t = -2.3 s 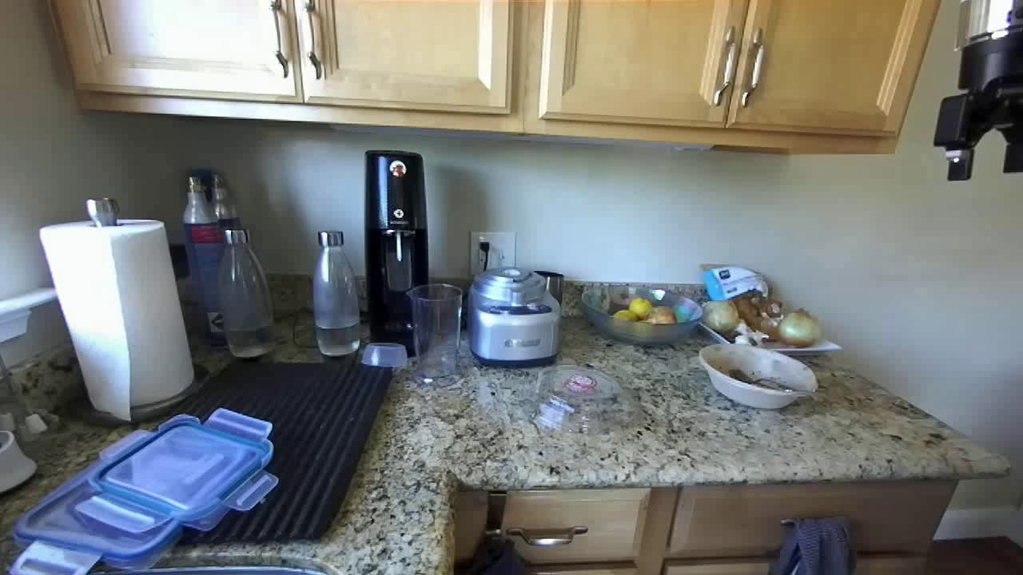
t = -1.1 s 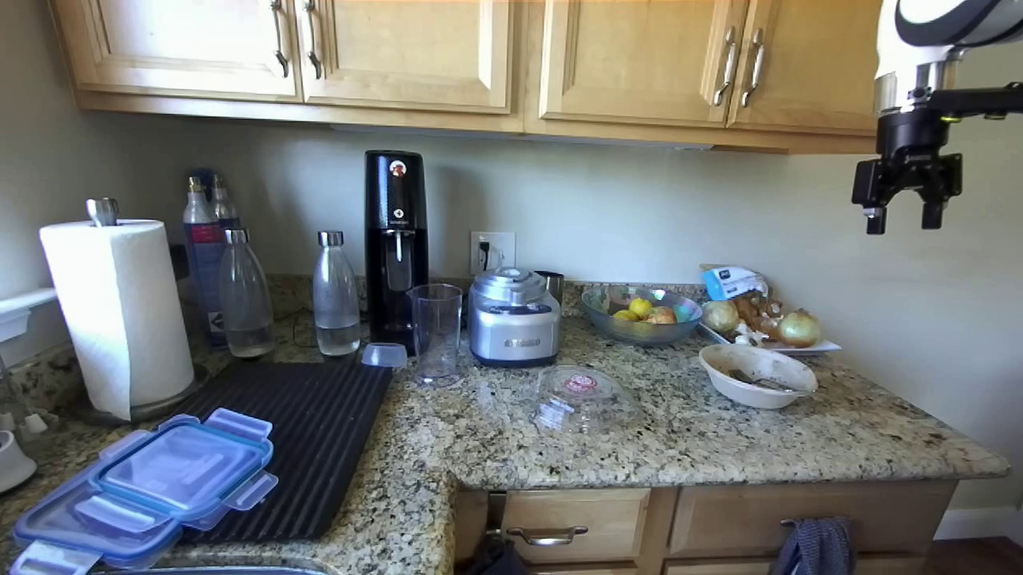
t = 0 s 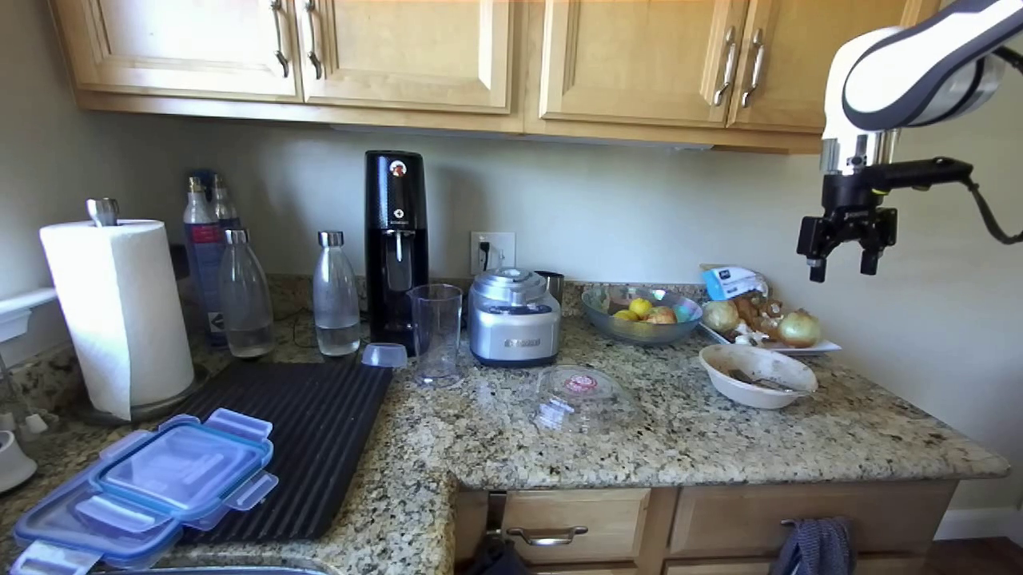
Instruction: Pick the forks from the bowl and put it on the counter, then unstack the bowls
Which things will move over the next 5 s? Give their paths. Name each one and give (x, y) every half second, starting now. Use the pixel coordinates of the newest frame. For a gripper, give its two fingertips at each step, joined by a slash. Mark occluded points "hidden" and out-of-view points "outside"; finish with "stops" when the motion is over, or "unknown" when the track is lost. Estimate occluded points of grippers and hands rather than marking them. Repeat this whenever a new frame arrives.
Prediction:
silver fork: (761, 382) (761, 382) (761, 382) (761, 382) (761, 382) (762, 382) (765, 382) (769, 382) (764, 375) (751, 359) (734, 351)
gripper: (864, 274)/(819, 282) (837, 333)/(793, 339) (833, 342)/(790, 349) (812, 366)/(775, 374) (797, 381)/(764, 389) (784, 383)/(759, 389) (774, 387)/(765, 389) (771, 387)/(768, 388) (770, 379)/(767, 380) (772, 356)/(769, 356) (729, 351)/(727, 352)

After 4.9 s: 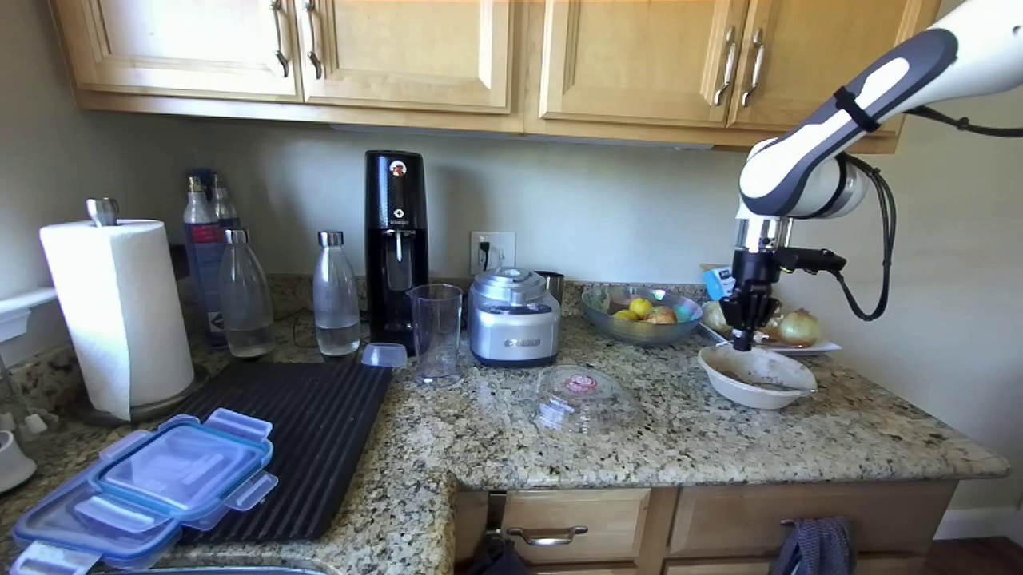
silver fork: (742, 347) (713, 363) (684, 380) (657, 396) stops
gripper: (744, 350)/(741, 351) (688, 354)/(684, 354) (664, 383)/(660, 383) (658, 398)/(654, 398) (668, 374)/(648, 377) (710, 347)/(674, 357) (762, 326)/(728, 338) (798, 350)/(767, 362) (794, 373)/(764, 383) (799, 387)/(768, 397) (792, 391)/(771, 397)

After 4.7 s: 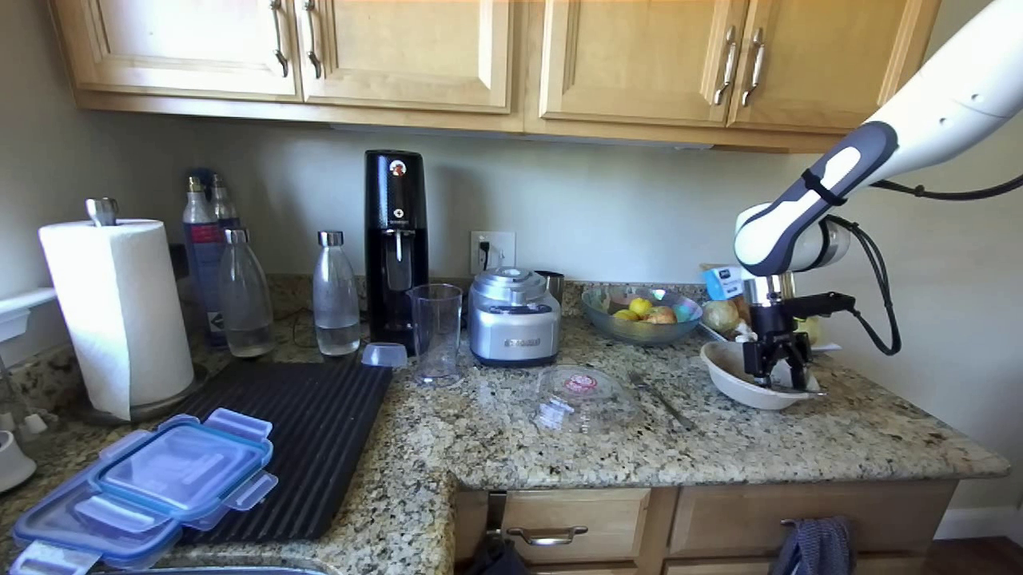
silver fork: (782, 388) (779, 387) (777, 386) (775, 374) (769, 352) (743, 342) (701, 355) (683, 378) (675, 390) (675, 394) (678, 399)
gripper: (799, 388)/(769, 397) (788, 392)/(772, 397) (780, 396)/(777, 396) (777, 384)/(774, 384) (777, 361)/(774, 361) (747, 349)/(744, 350) (703, 363)/(700, 364) (684, 390)/(681, 390) (675, 398)/(671, 399) (680, 396)/(667, 397) (687, 390)/(656, 391)

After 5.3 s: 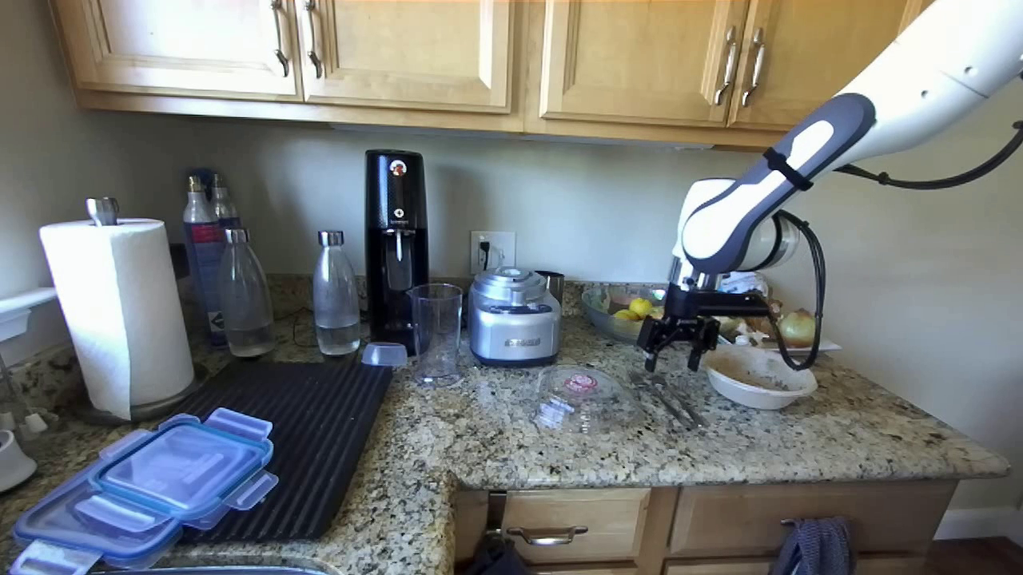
stacked white bowls: (758, 377) (758, 377) (758, 377) (758, 377) (770, 377) (781, 378) (806, 383) (810, 383) stops
gripper: (691, 370)/(652, 371) (713, 350)/(674, 358) (734, 360)/(695, 372) (736, 374)/(713, 381) (729, 377)/(724, 379) (740, 373)/(736, 374) (764, 379)/(761, 381) (776, 374)/(754, 383) (781, 369)/(748, 381) (769, 372)/(759, 376) (766, 372)/(763, 374)

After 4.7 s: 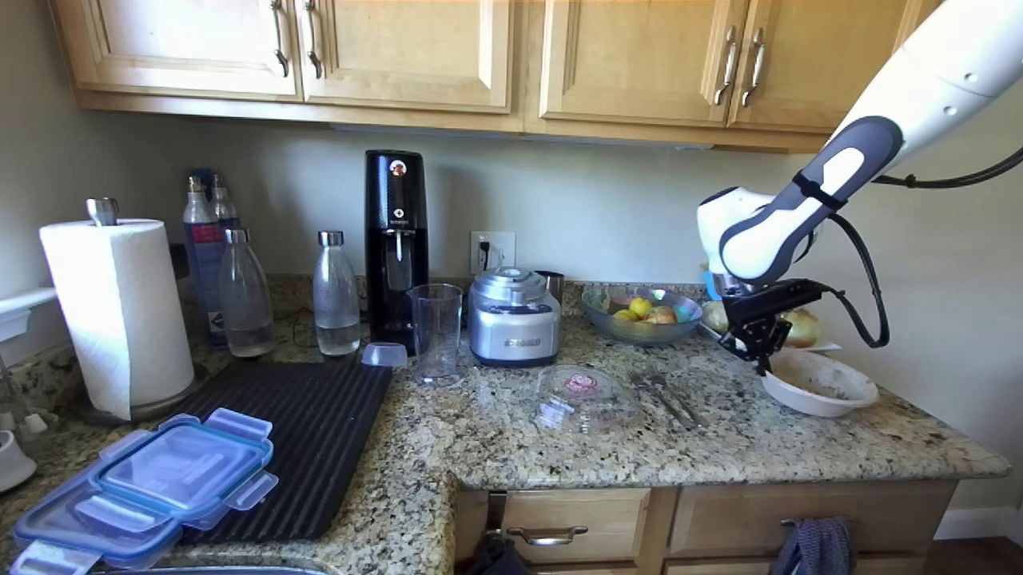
gripper: (766, 373)/(763, 374) (766, 372)/(763, 373) (766, 369)/(763, 370) (766, 366)/(763, 368) (768, 364)/(764, 366) (781, 362)/(761, 372) (777, 366)/(765, 372) (778, 366)/(765, 372) (786, 362)/(761, 374) (793, 354)/(751, 373) (794, 354)/(752, 372)

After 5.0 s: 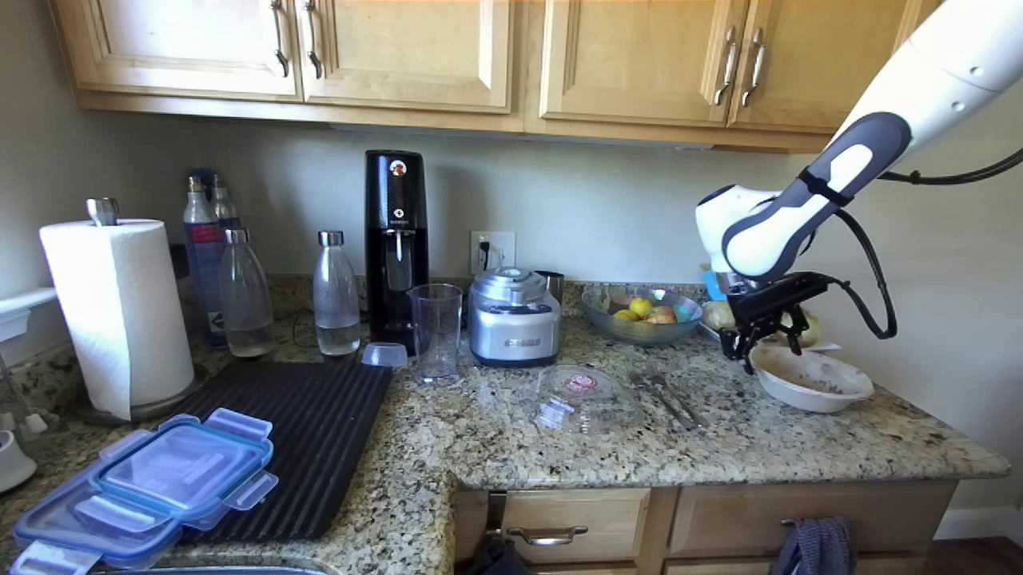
gripper: (794, 354)/(752, 372) (791, 362)/(763, 373) (781, 368)/(774, 371) (779, 370)/(775, 371) (776, 365)/(773, 366) (778, 357)/(768, 361) (797, 353)/(766, 364) (810, 352)/(768, 366) (809, 363)/(777, 374) (801, 371)/(785, 377) (800, 372)/(780, 378)

